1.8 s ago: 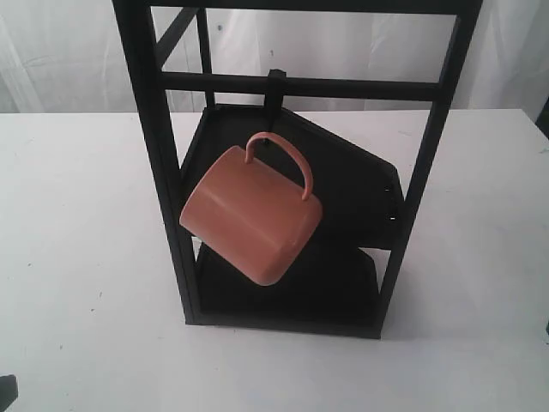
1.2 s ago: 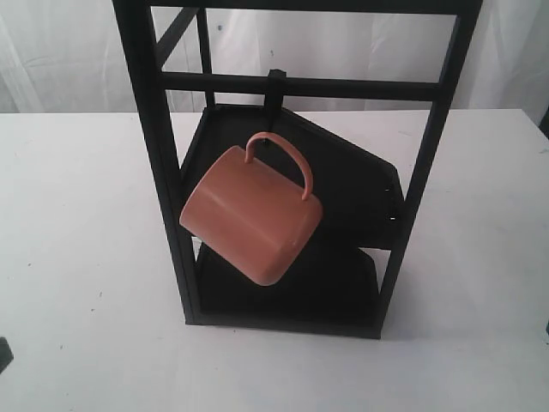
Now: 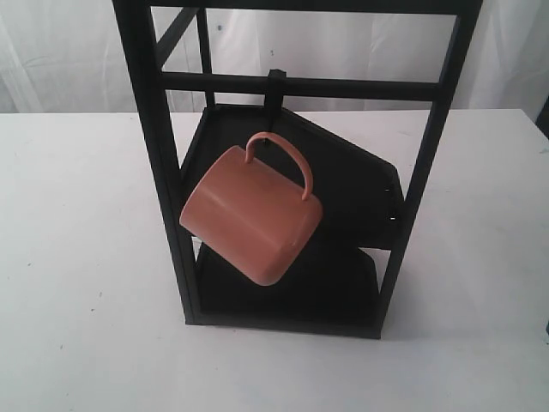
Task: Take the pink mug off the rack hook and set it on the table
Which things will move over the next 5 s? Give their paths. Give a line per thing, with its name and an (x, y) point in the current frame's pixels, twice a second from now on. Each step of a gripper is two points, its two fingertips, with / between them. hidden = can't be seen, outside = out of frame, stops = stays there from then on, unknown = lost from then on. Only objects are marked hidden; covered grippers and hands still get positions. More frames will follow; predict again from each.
robot's left gripper: outside outside outside outside (64, 318)/(66, 322) (92, 249)/(113, 313) (138, 218)/(154, 290) (142, 185)/(167, 246) (179, 180)/(203, 238) (195, 180)/(220, 230) (214, 187)/(237, 235)

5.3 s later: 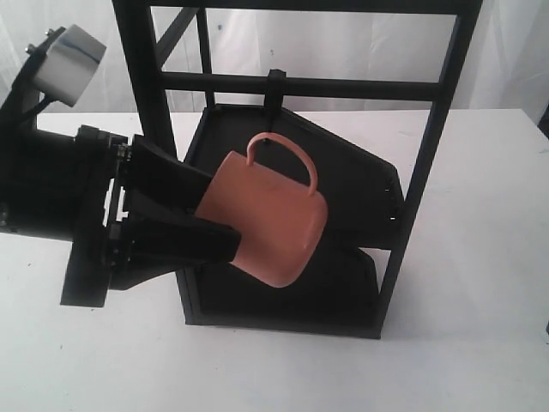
pink mug: (261, 214) (255, 213) (249, 212) (253, 213) (253, 210) (257, 210) (259, 211) (258, 210) (260, 211) (265, 216) (188, 289)
robot's left gripper: (224, 194)/(242, 244) (233, 192)/(249, 239) (228, 200)/(245, 248) (234, 220)/(250, 265) (249, 213)/(266, 251) (255, 221)/(270, 258) (256, 241)/(266, 281) (256, 226)/(267, 248) (264, 223)/(268, 229) (270, 233)/(272, 240) (205, 300)/(205, 313)

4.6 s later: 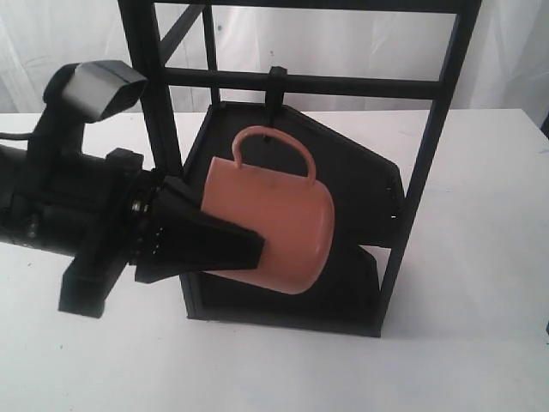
pink mug: (266, 217) (159, 315) (105, 339) (59, 351) (27, 360) (31, 360) (36, 358) stops
robot's left gripper: (264, 247)/(265, 256) (157, 338)/(157, 353) outside (17, 377)/(23, 387) (17, 390)/(23, 401) (26, 391)/(32, 400) (38, 377)/(44, 386) (40, 377)/(52, 394) (36, 372)/(63, 405) (31, 360)/(60, 393) (22, 338)/(52, 370)

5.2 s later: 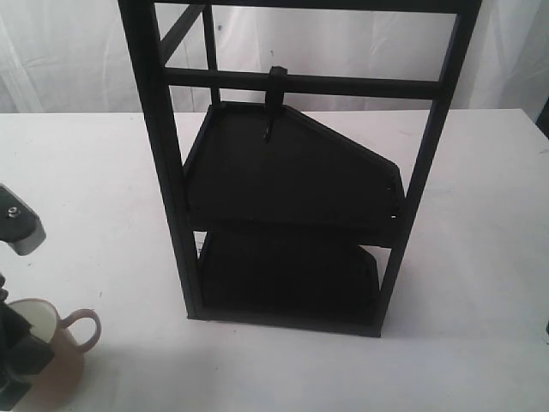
robot's left gripper: (17, 332)/(48, 363) (31, 314)/(34, 316) outside outside outside outside outside outside outside outside outside

